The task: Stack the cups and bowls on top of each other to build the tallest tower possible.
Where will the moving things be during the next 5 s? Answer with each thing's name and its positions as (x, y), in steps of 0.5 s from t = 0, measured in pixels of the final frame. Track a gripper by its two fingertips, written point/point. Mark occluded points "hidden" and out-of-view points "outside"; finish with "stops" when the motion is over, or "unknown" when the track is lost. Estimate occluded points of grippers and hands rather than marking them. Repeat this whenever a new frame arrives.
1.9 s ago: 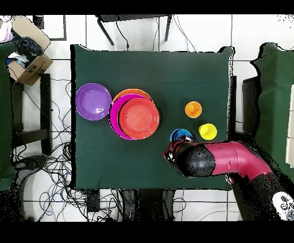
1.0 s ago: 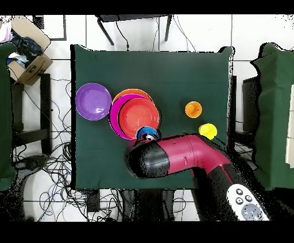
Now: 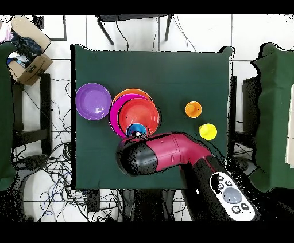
light blue cup: (136, 133) (141, 129) (140, 127) (139, 124) (139, 124) (140, 123) (142, 125) (142, 129) (137, 132) (129, 134) (123, 134)
red bowl: (139, 118) (139, 118) (139, 118) (139, 118) (139, 117) (140, 117) (140, 117) (139, 119) (136, 120) (132, 122) (129, 122)
gripper: (131, 140)/(131, 140) (135, 136)/(135, 136) (134, 134)/(134, 134) (133, 130)/(133, 130) (134, 128)/(135, 128) (135, 132)/(140, 124) (140, 128)/(146, 120) (145, 125)/(152, 116) (145, 125)/(152, 117) (144, 128)/(150, 119) (143, 128)/(149, 120)

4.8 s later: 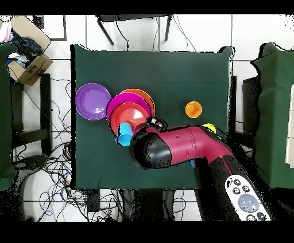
gripper: (143, 128)/(150, 120) (142, 129)/(149, 121) (141, 130)/(148, 122) (141, 132)/(148, 124) (144, 137)/(150, 129) (160, 141)/(166, 134) (182, 135)/(188, 128) (189, 124)/(196, 117) (191, 117)/(197, 110) (198, 114)/(205, 106) (199, 114)/(206, 106)

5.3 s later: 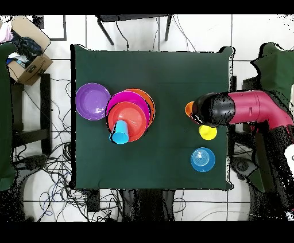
gripper: (200, 114)/(207, 107) (197, 118)/(204, 111) (193, 127)/(199, 120) (194, 131)/(200, 125) (196, 130)/(202, 123) (197, 130)/(202, 123) (197, 131)/(203, 125) (194, 135)/(200, 128) (196, 135)/(201, 128) (199, 135)/(205, 128) (205, 137)/(211, 130)

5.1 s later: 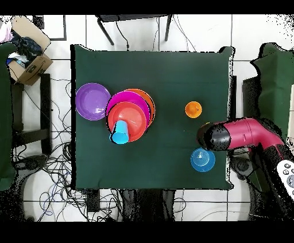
yellow cup: (208, 132) (209, 131) (209, 131) (210, 131) (211, 132) (211, 134) (211, 137) (210, 136) (212, 132) (212, 132) (207, 135)
translucent blue bowl: (203, 160) (203, 160) (203, 160) (203, 160) (203, 160) (203, 160) (202, 161) (201, 156) (200, 148) (198, 148) (194, 151)
gripper: (205, 137)/(211, 130) (205, 140)/(210, 133) (204, 141)/(210, 134) (203, 143)/(208, 136) (204, 146)/(210, 139) (206, 149)/(211, 142) (202, 151)/(207, 145) (202, 147)/(206, 142) (208, 140)/(208, 140) (208, 140)/(208, 140) (203, 143)/(203, 143)

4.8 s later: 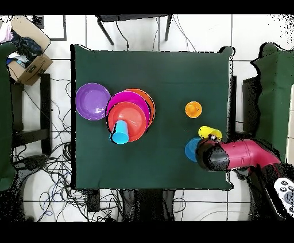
yellow cup: (210, 133) (204, 138) (198, 140) (192, 140) (182, 139) (173, 137) (166, 134) (165, 121) (159, 109) (159, 104) (160, 99)
translucent blue bowl: (197, 149) (190, 154) (182, 157) (174, 157) (163, 157) (155, 155) (147, 152) (145, 139) (140, 128) (140, 123) (141, 117)
gripper: (206, 142)/(206, 142) (199, 146)/(199, 146) (193, 149)/(193, 149) (186, 149)/(186, 149) (176, 148)/(176, 148) (166, 147)/(166, 147) (160, 143)/(160, 143) (158, 130)/(158, 130) (154, 118)/(154, 118) (154, 114)/(154, 114) (155, 107)/(155, 107)

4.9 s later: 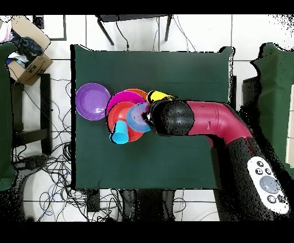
yellow cup: (161, 99) (157, 98) (159, 101) (161, 103) (166, 104) (173, 103) (172, 104) (166, 103) (157, 99) (159, 95) (164, 94)
translucent blue bowl: (142, 117) (138, 116) (141, 119) (144, 121) (148, 123) (155, 122) hidden hidden hidden hidden hidden
gripper: (156, 109)/(156, 109) (152, 107)/(152, 107) (152, 108)/(152, 108) (156, 113)/(156, 113) (161, 114)/(161, 114) (168, 113)/(168, 113) (166, 113)/(166, 113) (160, 113)/(160, 113) (151, 108)/(151, 108) (152, 104)/(152, 104) (157, 103)/(157, 103)

